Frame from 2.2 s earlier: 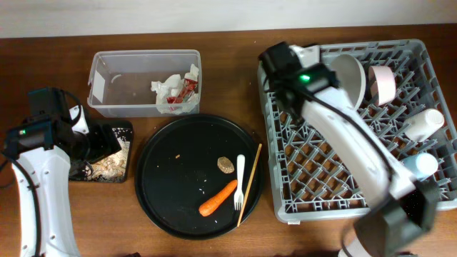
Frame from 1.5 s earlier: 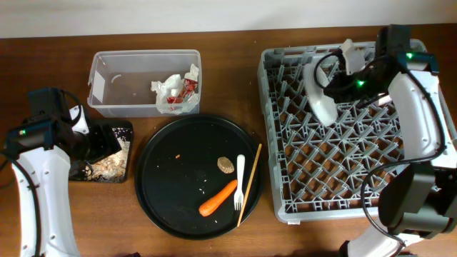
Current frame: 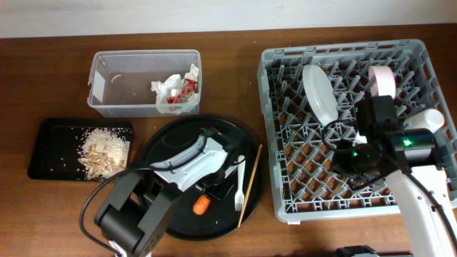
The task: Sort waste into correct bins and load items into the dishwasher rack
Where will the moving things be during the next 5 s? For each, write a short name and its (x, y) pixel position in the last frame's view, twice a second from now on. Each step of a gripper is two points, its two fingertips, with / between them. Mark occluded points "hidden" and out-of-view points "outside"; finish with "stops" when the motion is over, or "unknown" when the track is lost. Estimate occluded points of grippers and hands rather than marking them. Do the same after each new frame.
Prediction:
orange carrot: (211, 196) (114, 167) (61, 158) (66, 168) stops
brown food scrap: hidden hidden (224, 162) (222, 165) (213, 174) hidden hidden hidden (79, 150) stops
white plastic fork: (239, 183) (239, 183) (239, 183) (238, 185) (232, 194) (228, 200) (228, 200) (228, 200) (228, 200) (232, 198) (239, 195)
wooden chopstick: (249, 186) (249, 186) (249, 186) (247, 188) (240, 197) (236, 203) (236, 203) (236, 203) (236, 203) (227, 201) (211, 197)
round black tray: (199, 176) (199, 176) (199, 176) (198, 178) (193, 184) (191, 188) (191, 188) (191, 188) (191, 188) (192, 189) (193, 191)
robot's left gripper: (207, 196)/(210, 198) (96, 144)/(101, 141) (61, 157)/(68, 148) (169, 127)/(193, 124) (209, 163)/(225, 167) (203, 176)/(212, 178) (101, 133)/(110, 129) (67, 144)/(84, 131) (139, 143)/(164, 140) stops
robot's right gripper: (336, 165)/(350, 170) (337, 165)/(352, 170) (338, 167)/(352, 172) (338, 166)/(352, 172) (338, 166)/(352, 172) (338, 167)/(352, 173) (338, 168)/(353, 173) (337, 169)/(354, 174) (251, 186)/(268, 184) (228, 207)/(239, 206) (238, 193)/(244, 193)

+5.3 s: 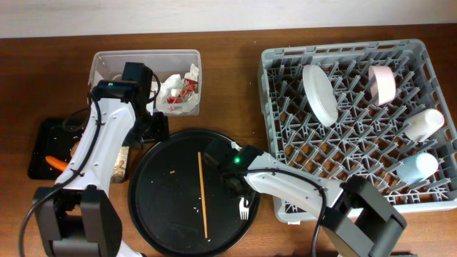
white plastic fork: (242, 193) (263, 179) (288, 163) stops
wooden chopstick: (203, 195) (203, 195) (204, 195) (204, 195) (229, 182) (276, 159) (289, 157) stops
robot's left gripper: (139, 141)/(164, 138) (139, 141)/(164, 138) (139, 141)/(164, 138) (139, 141)/(165, 138) (139, 139)/(165, 136) (139, 139)/(165, 136) (139, 139)/(165, 136) (146, 150)/(182, 153) (114, 173)/(157, 174) (110, 176)/(154, 177) (111, 177)/(154, 177)
robot's right gripper: (238, 189)/(251, 188) (249, 184)/(250, 184) (288, 159)/(290, 159) (211, 179)/(226, 175) (199, 201)/(209, 198) (252, 152)/(252, 152) (286, 159)/(297, 158) (303, 134)/(338, 138) (329, 166)/(369, 167) (333, 172)/(374, 172) (314, 159)/(351, 152)

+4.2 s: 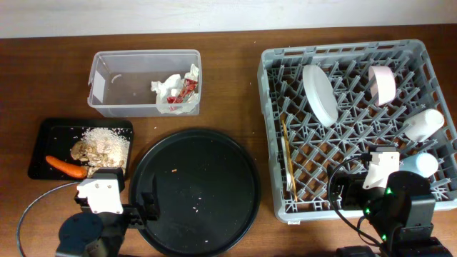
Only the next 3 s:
robot's left gripper: (110, 176)/(154, 177) (110, 177)/(154, 177) (111, 177)/(154, 177) (110, 178)/(154, 179) (117, 164)/(154, 161) (122, 164)/(159, 163) (122, 164)/(159, 163)
robot's right gripper: (329, 167)/(369, 167) (331, 159)/(371, 157) (311, 160)/(348, 152) stops

